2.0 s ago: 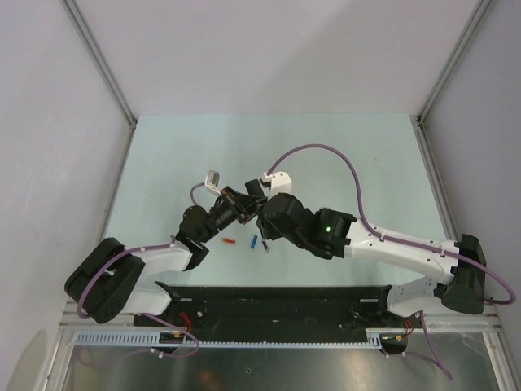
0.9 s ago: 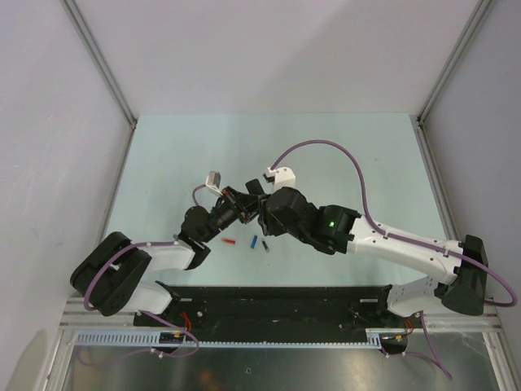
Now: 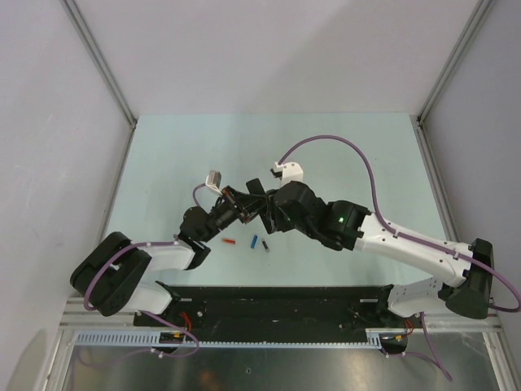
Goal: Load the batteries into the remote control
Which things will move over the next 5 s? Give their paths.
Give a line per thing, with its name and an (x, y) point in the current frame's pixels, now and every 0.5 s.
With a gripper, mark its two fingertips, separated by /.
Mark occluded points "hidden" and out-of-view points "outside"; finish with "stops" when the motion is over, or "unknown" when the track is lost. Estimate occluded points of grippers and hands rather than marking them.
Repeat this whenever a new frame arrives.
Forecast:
black remote control: (261, 207) (262, 208) (263, 209) (264, 210) (265, 210) (265, 212) (260, 222) (261, 219) (262, 218) (248, 215) (229, 219)
purple-blue battery: hidden hidden hidden hidden hidden (270, 227) (263, 238) (271, 239) (280, 236) stops
black battery: (265, 245) (265, 245) (265, 245) (265, 245) (265, 245) (265, 245) (267, 245) (280, 238) (292, 232) hidden hidden
robot's left gripper: (272, 197)/(272, 197) (272, 199)/(272, 198) (273, 200)/(273, 199) (273, 203)/(274, 202) (273, 203)/(274, 203) (271, 202)/(272, 201) (263, 222)/(265, 221) (264, 216)/(266, 216) (263, 216)/(265, 216) (257, 200)/(259, 199) (232, 214)/(233, 214)
robot's right gripper: (268, 215)/(277, 212) (263, 216)/(270, 212) (268, 220)/(272, 216) (268, 222)/(271, 219) (268, 221)/(272, 218) (312, 203)/(322, 201) (317, 219)/(327, 218) (317, 224)/(327, 223) (316, 224)/(327, 223) (291, 228)/(303, 222) (272, 228)/(282, 220)

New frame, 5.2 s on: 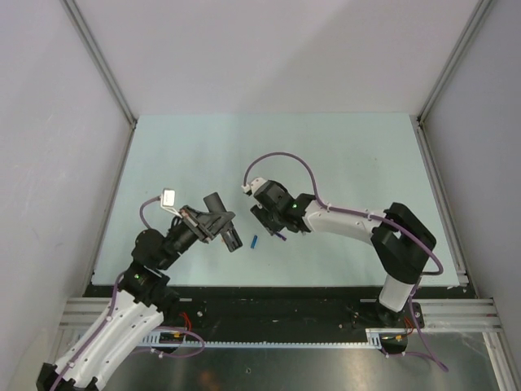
black remote control: (223, 222) (226, 226) (226, 227) (226, 227) (229, 226) (239, 221) (255, 202) stops
robot's left gripper: (232, 212)/(233, 212) (235, 218)/(236, 217) (236, 218)/(237, 217) (236, 218)/(237, 218) (236, 218)/(237, 218) (246, 213)/(247, 213) (263, 195)/(263, 194) (268, 192)/(268, 191) stops
robot's right gripper: (269, 226)/(276, 218) (274, 233)/(280, 227) (274, 234)/(278, 229) (274, 234)/(279, 229) (278, 232)/(278, 232) (279, 193)/(279, 193) (280, 202)/(280, 202) (268, 205)/(268, 205) (264, 208)/(264, 208) (262, 210)/(262, 210) (260, 212)/(260, 212)

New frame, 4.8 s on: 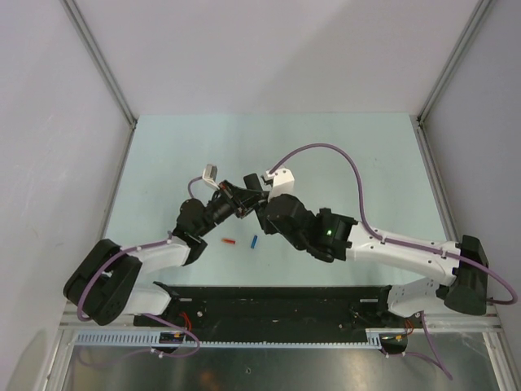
robot's right gripper: (261, 212)/(261, 212) (258, 211)/(258, 211) (258, 212)/(258, 212) (256, 211)/(259, 210) (254, 212)/(262, 210) (254, 210)/(263, 207) (257, 207)/(271, 203) (275, 197)/(298, 199) (267, 206)/(281, 217) (261, 204)/(272, 216) (261, 205)/(272, 219)

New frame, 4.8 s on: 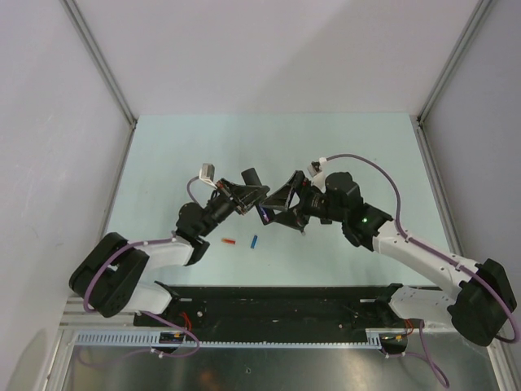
robot's right gripper: (260, 204)/(271, 217) (261, 204)/(272, 219) (261, 204)/(272, 219) (261, 205)/(270, 218) (260, 206)/(268, 217) (261, 208)/(266, 215) (260, 209)/(266, 215) (259, 213)/(264, 218) (256, 213)/(260, 216) (257, 213)/(265, 219) (284, 199)/(297, 205)

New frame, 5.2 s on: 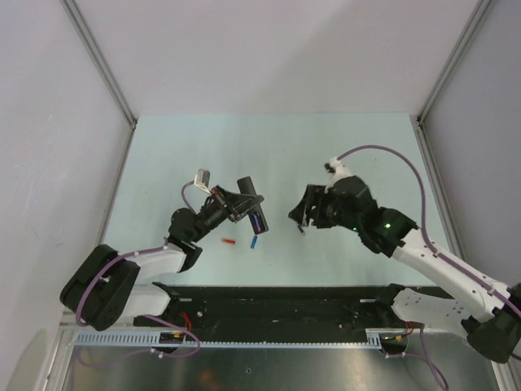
black remote control: (253, 205) (242, 225) (238, 230) (237, 229) (237, 229) (237, 230) (237, 230) (242, 218) (253, 216) (260, 216) (259, 216)
purple-blue battery: (256, 222) (245, 242) (241, 246) (240, 245) (240, 246) (240, 246) (240, 247) (246, 235) (257, 233) (263, 232) (263, 232)
black battery: (301, 230) (301, 230) hidden hidden hidden hidden hidden (285, 211) hidden hidden hidden
robot's left gripper: (262, 197)/(262, 196) (250, 222)/(250, 221) (245, 218)/(245, 218) (245, 219)/(245, 219) (246, 220)/(246, 219) (246, 221)/(246, 220) (246, 221)/(246, 220) (250, 212)/(250, 211) (263, 205)/(263, 204) (270, 207)/(270, 207) (270, 207)/(270, 207)
robot's right gripper: (290, 214)/(307, 214) (302, 231)/(316, 227) (300, 230)/(312, 226) (299, 232)/(310, 229) (301, 235)/(309, 231) (300, 233)/(306, 230) (301, 233)/(301, 233) (292, 218)/(292, 218) (280, 237)/(280, 237) (274, 243)/(274, 243) (273, 239)/(273, 239)

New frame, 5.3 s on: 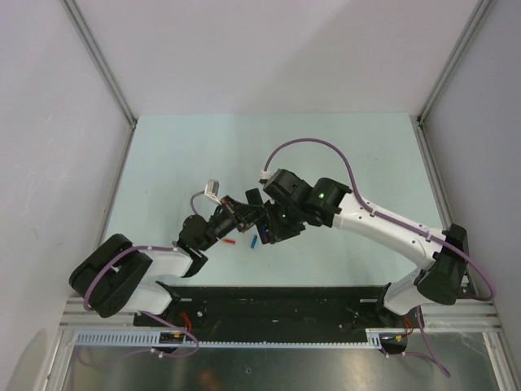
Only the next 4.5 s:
robot's right gripper: (274, 240)/(274, 240) (274, 238)/(274, 238) (273, 235)/(273, 235) (270, 235)/(273, 234) (267, 232)/(277, 229) (265, 227)/(275, 224) (281, 226)/(297, 221) (280, 229)/(295, 217) (272, 235)/(282, 221) (270, 233)/(280, 220)

